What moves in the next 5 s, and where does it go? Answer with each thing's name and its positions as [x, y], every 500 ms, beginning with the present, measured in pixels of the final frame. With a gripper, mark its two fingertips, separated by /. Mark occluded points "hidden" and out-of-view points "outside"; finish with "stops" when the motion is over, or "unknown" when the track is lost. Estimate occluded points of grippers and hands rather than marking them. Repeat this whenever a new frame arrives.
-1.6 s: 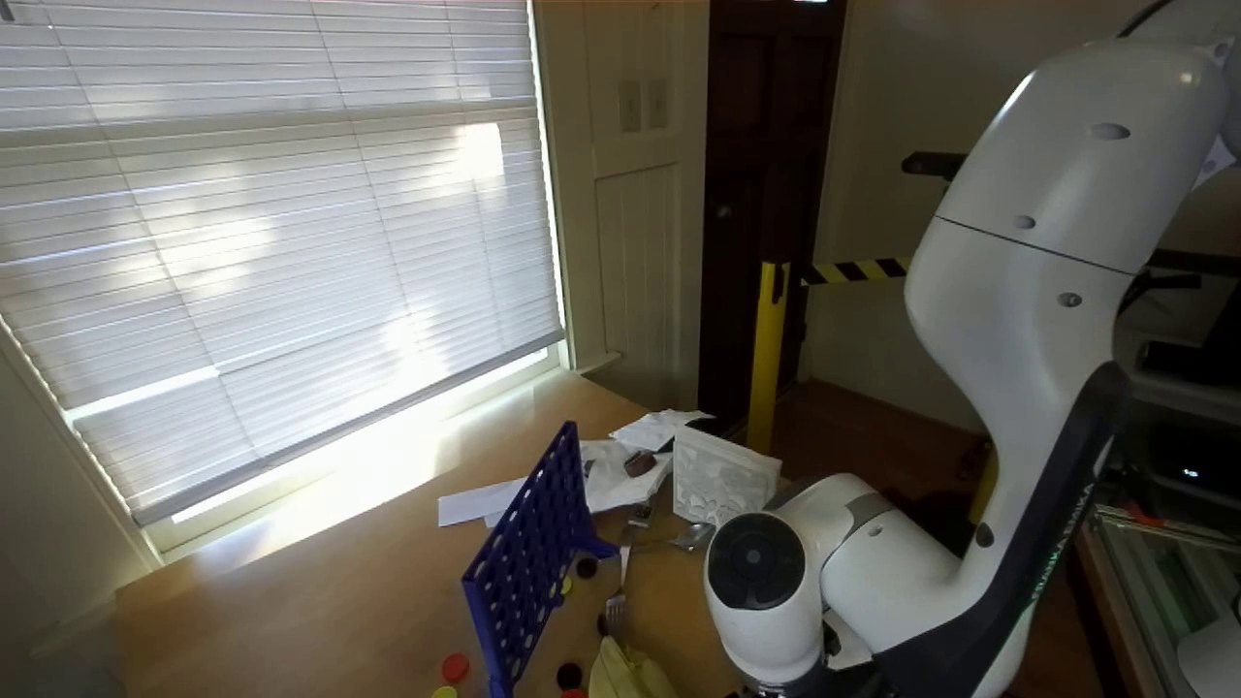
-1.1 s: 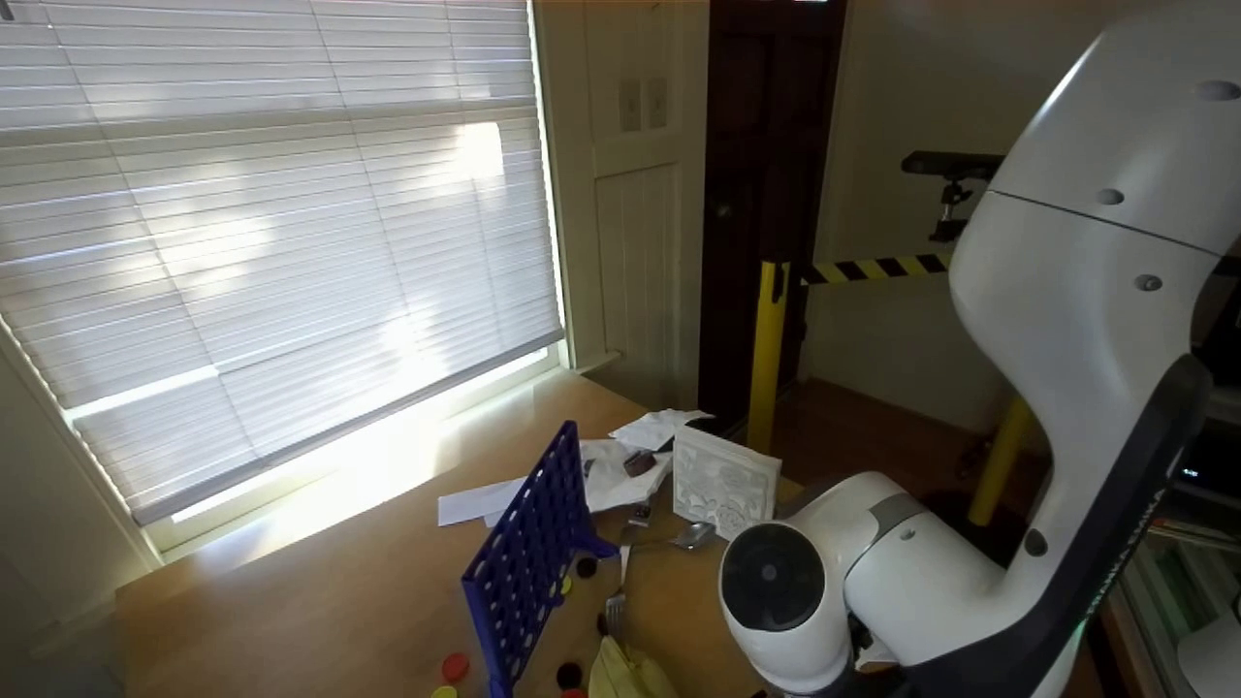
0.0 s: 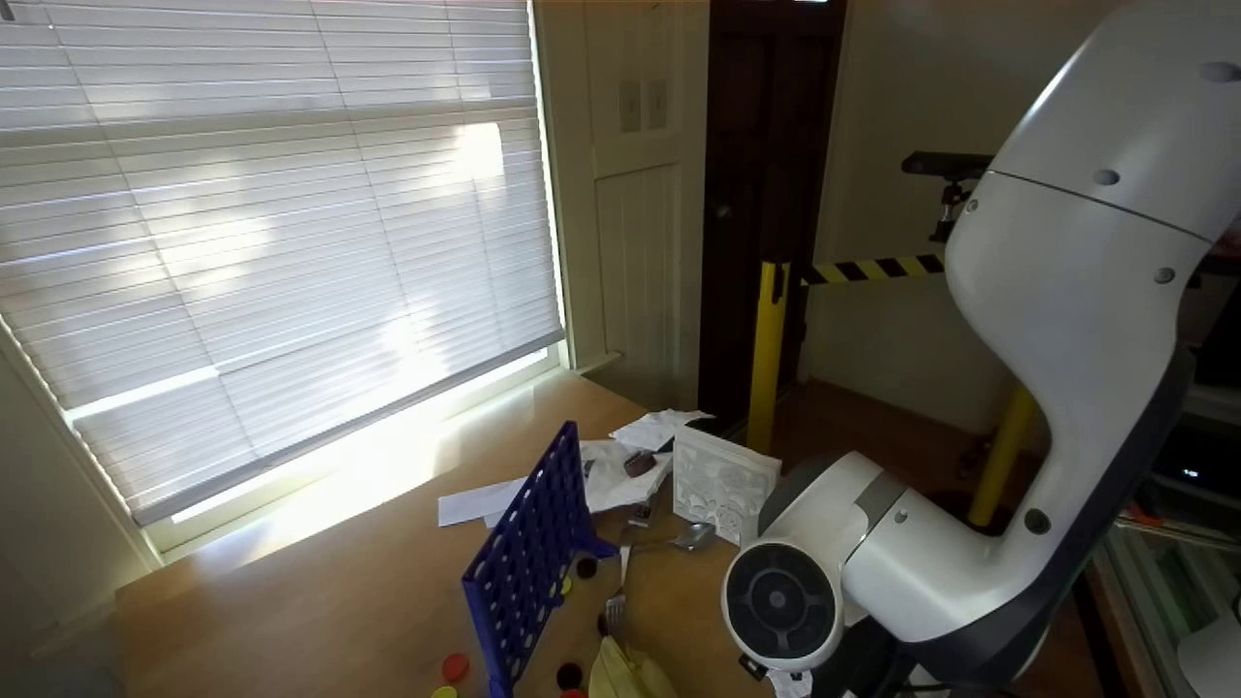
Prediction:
white textured towel: hidden hidden hidden hidden hidden hidden hidden [702, 640] [657, 653] [623, 677] hidden
gripper: [807, 589]/[766, 646] [808, 601]/[768, 659] [783, 600]/[743, 660] [788, 613]/[749, 674] [817, 634]/[782, 691] [821, 659]/[807, 682] [785, 643]/[784, 645] [700, 603]/[699, 605] [623, 642]/[622, 645] [603, 684]/[603, 687] outside

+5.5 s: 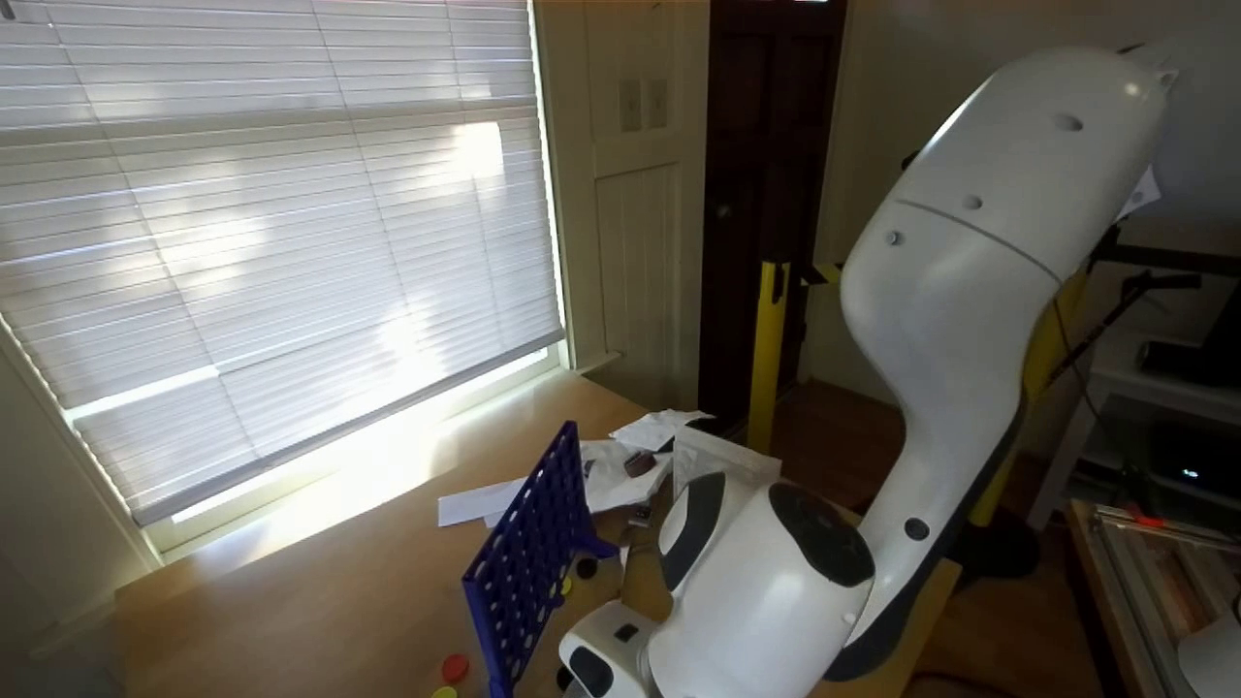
gripper: outside outside [674, 613]/outside [745, 566]/[719, 643] [748, 525]/[724, 579] [757, 533]/[742, 579] [738, 538]/[723, 585] [706, 567]/[697, 607] [703, 559]/[687, 584] [707, 570]/[684, 587] [683, 589]/[668, 609]

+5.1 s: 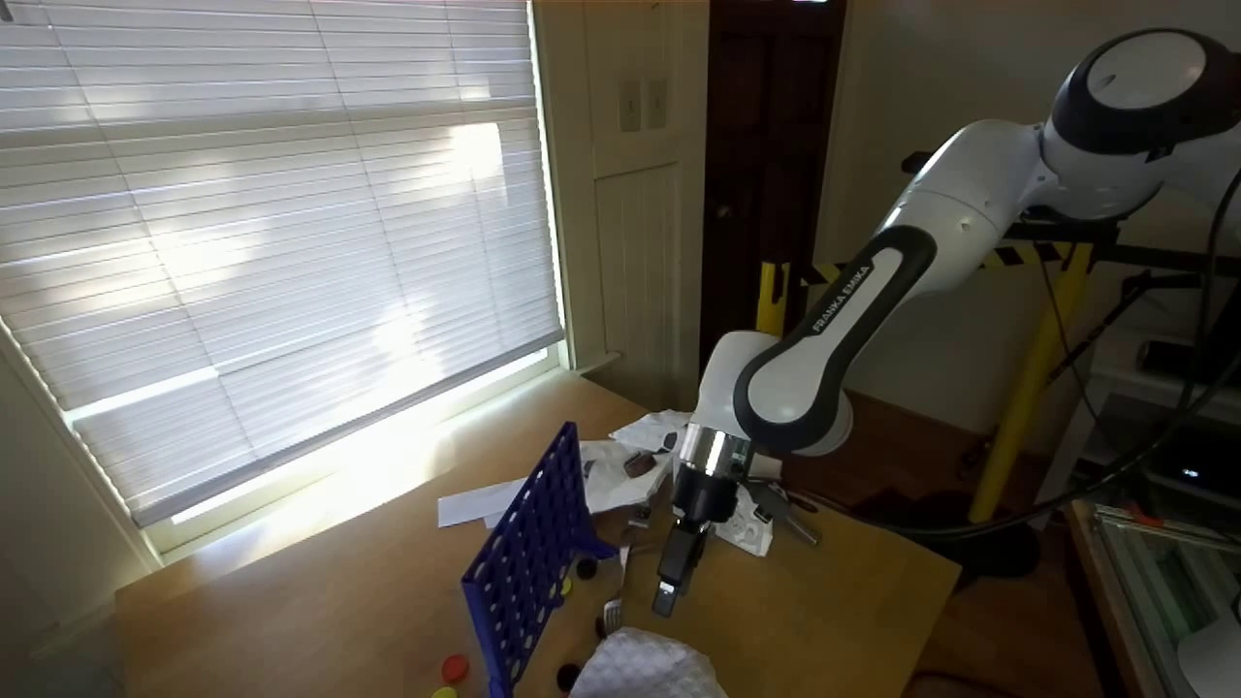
white textured towel: [646, 677] [646, 677] [646, 677] [646, 677] [646, 677] [653, 671] [667, 659] [665, 629] [666, 571] stops
gripper: [678, 591]/[662, 611] [671, 619]/[651, 638] [668, 629]/[645, 648] [663, 639]/[646, 657] [655, 655]/[649, 662] [661, 648]/[660, 651] [677, 627]/[675, 632] [685, 548]/[684, 551] [704, 470]/[703, 474] [705, 451]/[693, 478] [693, 525]/[682, 578]

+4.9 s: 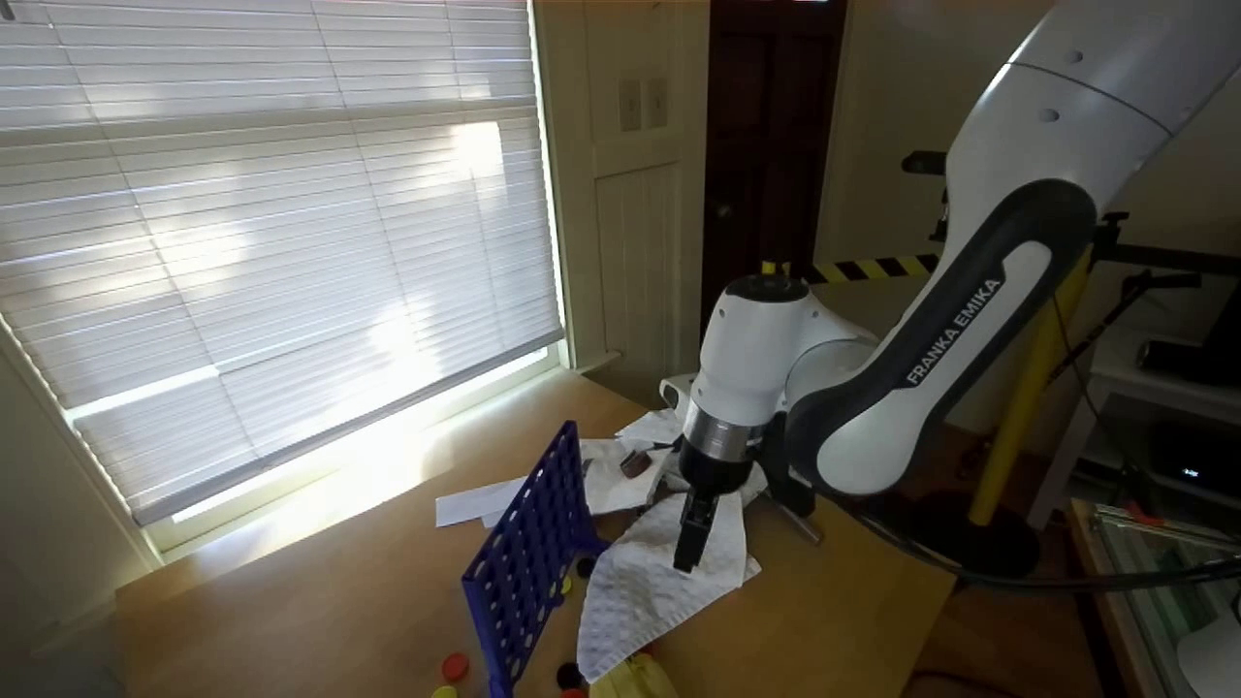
white textured towel: [661, 580] [661, 580] [661, 580] [661, 580] [661, 580] [661, 580] [661, 580] [661, 580] [661, 580] [659, 600] [681, 632]
gripper: [693, 512]/[681, 564] [713, 557]/[709, 611] [715, 563]/[731, 617] [713, 562]/[735, 614] [708, 564]/[741, 614] [680, 561]/[713, 612] [669, 578]/[702, 628] [676, 587]/[705, 629] [687, 599]/[697, 615] [702, 620]/[703, 621] outside

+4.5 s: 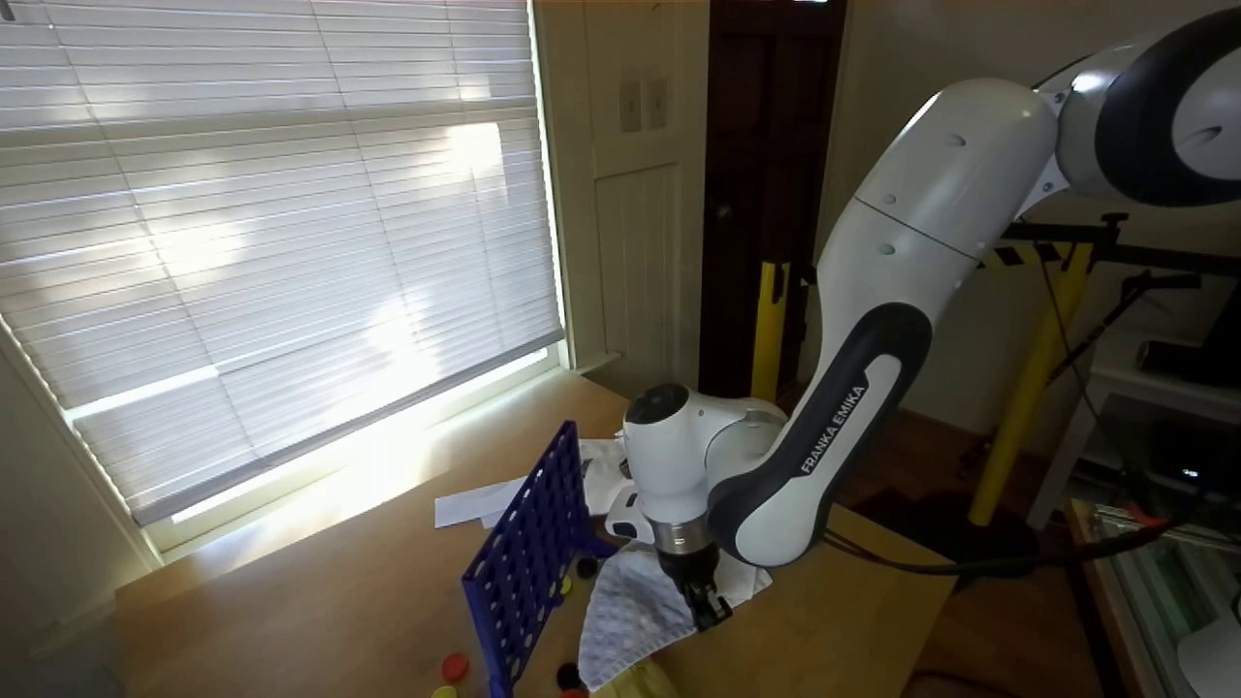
white textured towel: [659, 601] [682, 634] [706, 667] stops
gripper: [702, 621]/[703, 623] outside outside [689, 651]/[720, 695] [739, 593]/[761, 653] [761, 576]/[778, 625] [741, 586]/[757, 630] [753, 574]/[754, 614] [764, 582]/[761, 617] [782, 590]/[773, 617] [775, 605]/[766, 622]

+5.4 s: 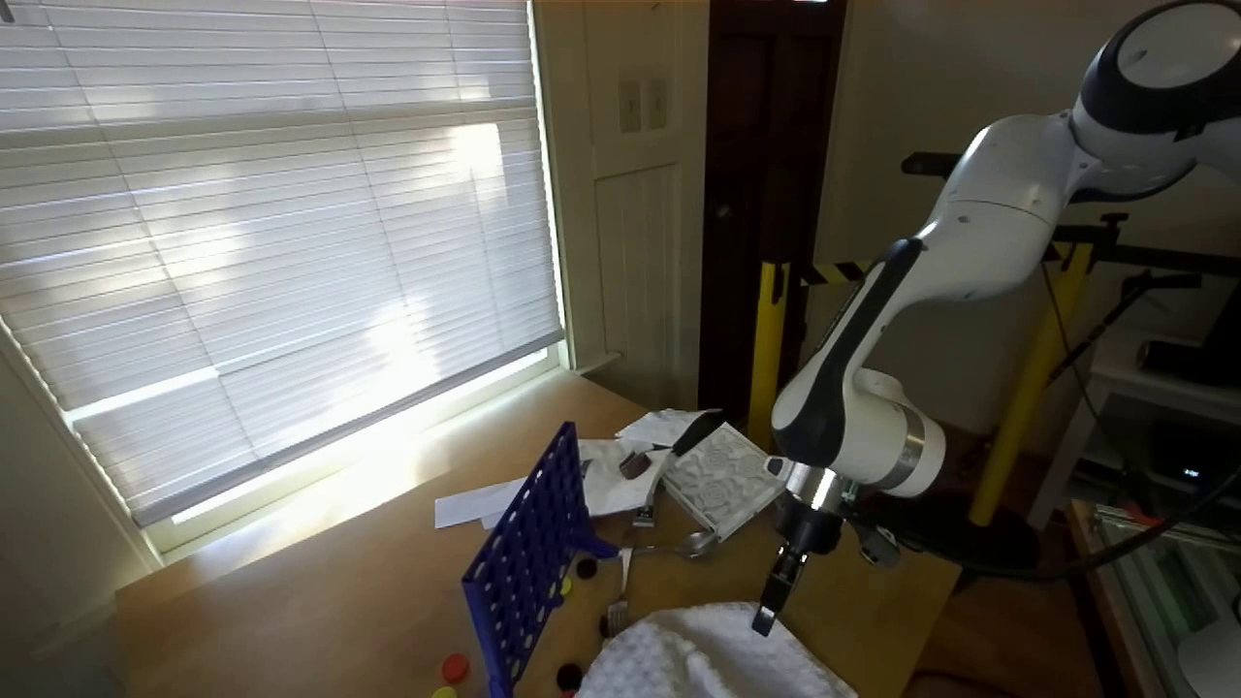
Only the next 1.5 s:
white textured towel: [710, 663] [719, 649] [726, 634] [727, 622]
gripper: [763, 623]/[760, 630] [768, 617]/[768, 618] [762, 541]/[763, 543] [765, 490]/[767, 505]

